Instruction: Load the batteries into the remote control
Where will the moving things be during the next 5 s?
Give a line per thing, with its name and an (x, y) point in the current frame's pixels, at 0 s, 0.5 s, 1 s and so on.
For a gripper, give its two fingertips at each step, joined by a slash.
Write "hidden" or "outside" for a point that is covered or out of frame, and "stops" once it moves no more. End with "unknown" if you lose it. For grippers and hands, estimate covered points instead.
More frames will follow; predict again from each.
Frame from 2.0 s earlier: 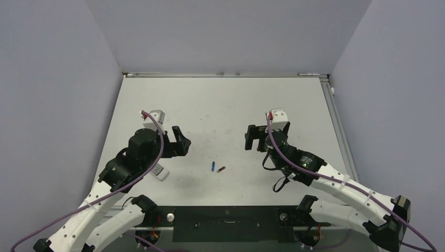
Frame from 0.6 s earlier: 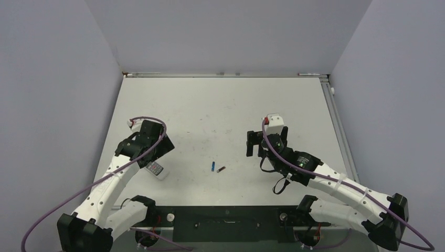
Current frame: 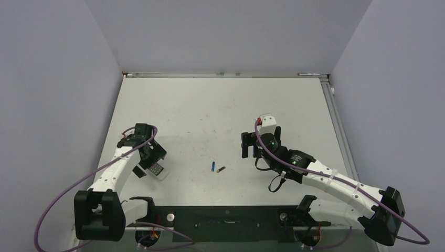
white remote control: (155, 168) (155, 168) (155, 168) (155, 168) (158, 164) (166, 158) (177, 155) (185, 153) (192, 154) (194, 154) (197, 154)
robot's left gripper: (145, 174)/(161, 159) (149, 176)/(165, 161) (146, 175)/(160, 160) (148, 171)/(155, 163) (153, 167)/(160, 158) (162, 159)/(168, 150) (178, 154)/(183, 146) (183, 153)/(187, 144) (190, 154)/(194, 145) (192, 153)/(197, 144) (194, 154)/(200, 143)
robot's right gripper: (242, 145)/(264, 140) (241, 146)/(263, 140) (241, 146)/(263, 140) (242, 147)/(264, 141) (241, 150)/(262, 145) (232, 153)/(249, 147) (213, 163)/(228, 156) (199, 162)/(214, 155) (193, 162)/(207, 155) (198, 158)/(202, 157) (200, 158)/(204, 156)

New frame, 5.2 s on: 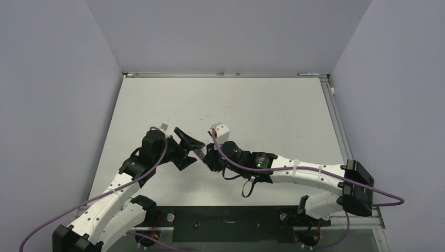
white remote control: (199, 154) (215, 155) (224, 161) (223, 161) (221, 161) (222, 160) (220, 157) (215, 152) (209, 149) stops
white battery cover: hidden hidden hidden (236, 165) (236, 165) (236, 165) (234, 161) (228, 156) (223, 152) stops
robot's left gripper: (196, 158)/(204, 144) (203, 160)/(212, 146) (209, 160)/(215, 147) (211, 164)/(215, 152) (214, 162)/(215, 156) (215, 161)/(215, 159) (214, 158)/(214, 157) (205, 149)/(206, 148) (202, 151)/(203, 150) stops
robot's right gripper: (204, 159)/(208, 156) (225, 162)/(229, 158) (233, 167)/(235, 162) (232, 164)/(233, 160) (230, 165)/(231, 162) (230, 165)/(230, 161) (231, 171)/(236, 159) (233, 162)/(248, 145) (231, 147)/(247, 138) (230, 147)/(241, 145) (225, 150)/(232, 150)

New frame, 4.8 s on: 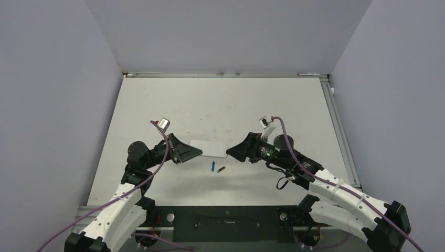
white battery cover: (223, 151) (224, 152) (224, 153) (225, 154) (227, 159) (229, 161) (230, 163) (235, 162) (240, 159) (249, 149) (260, 143)
robot's right gripper: (227, 151)/(236, 150) (224, 148)/(228, 148) (222, 148)/(225, 148) (219, 149)/(221, 149) (223, 153)/(224, 153) (225, 156)/(226, 156) (228, 157)/(229, 157) (233, 155)/(234, 155) (235, 153)/(236, 153) (245, 142)/(247, 142) (258, 137)/(260, 138)

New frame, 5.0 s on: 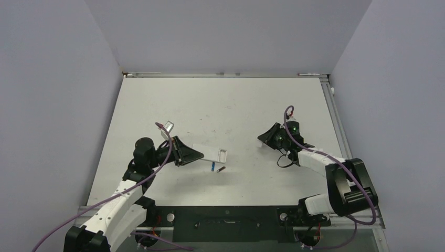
white remote control: (209, 153) (208, 158) (207, 165) (209, 172) (208, 179) (215, 185) stops
robot's left gripper: (202, 155)/(203, 154) (202, 159)/(202, 158) (201, 166)/(202, 165) (203, 175)/(204, 173) (202, 181)/(203, 179) (207, 191)/(211, 185) (206, 194)/(214, 183) (199, 201)/(210, 192) (205, 178)/(208, 177) stops
robot's right gripper: (259, 137)/(260, 138) (262, 138)/(265, 140) (263, 133)/(269, 139) (270, 134)/(279, 140) (255, 142)/(266, 144) (246, 151)/(257, 152) (243, 160)/(254, 161) (237, 169)/(248, 169) (235, 184)/(239, 183) (232, 192)/(234, 191) (231, 193)/(233, 193)

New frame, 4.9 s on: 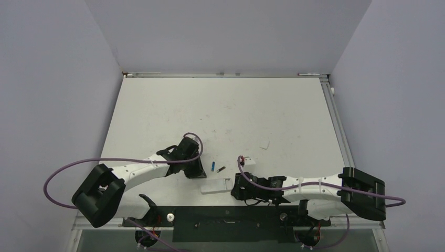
white remote control: (217, 185) (219, 189) (221, 192) (223, 193) stops
robot's left gripper: (205, 176)/(206, 175) (207, 181)/(208, 181) (214, 187)/(215, 187) (216, 189)/(217, 189) (217, 189)/(218, 189) (204, 180)/(206, 179) (192, 178)/(202, 175) (187, 179)/(202, 174) (185, 181)/(201, 174) (183, 182)/(199, 175) (182, 184)/(198, 176)
robot's right gripper: (231, 193)/(233, 193) (231, 190)/(233, 190) (232, 185)/(234, 185) (235, 182)/(237, 182) (233, 181)/(235, 181) (227, 167)/(233, 166) (217, 161)/(225, 154) (217, 162)/(220, 151) (220, 163)/(219, 153) (217, 163)/(214, 154) (215, 167)/(211, 159)

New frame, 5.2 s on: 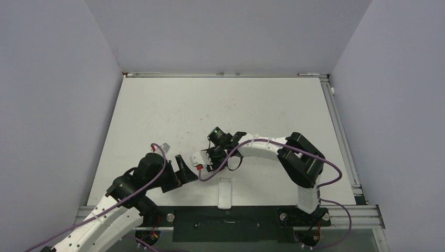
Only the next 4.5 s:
robot's left gripper: (181, 184)/(197, 177) (181, 184)/(197, 177) (176, 185)/(191, 176) (170, 185)/(186, 175) (170, 185)/(186, 174) (172, 187)/(188, 176) (174, 186)/(189, 175) (180, 186)/(195, 175) (189, 186)/(204, 175) (192, 184)/(207, 174)
robot's right gripper: (214, 167)/(210, 159) (212, 168)/(209, 161) (211, 168)/(208, 162) (210, 167)/(207, 162) (210, 167)/(209, 164) (211, 165)/(210, 163) (218, 164)/(218, 161) (222, 164)/(222, 161) (228, 173)/(228, 171) (228, 179)/(229, 176)

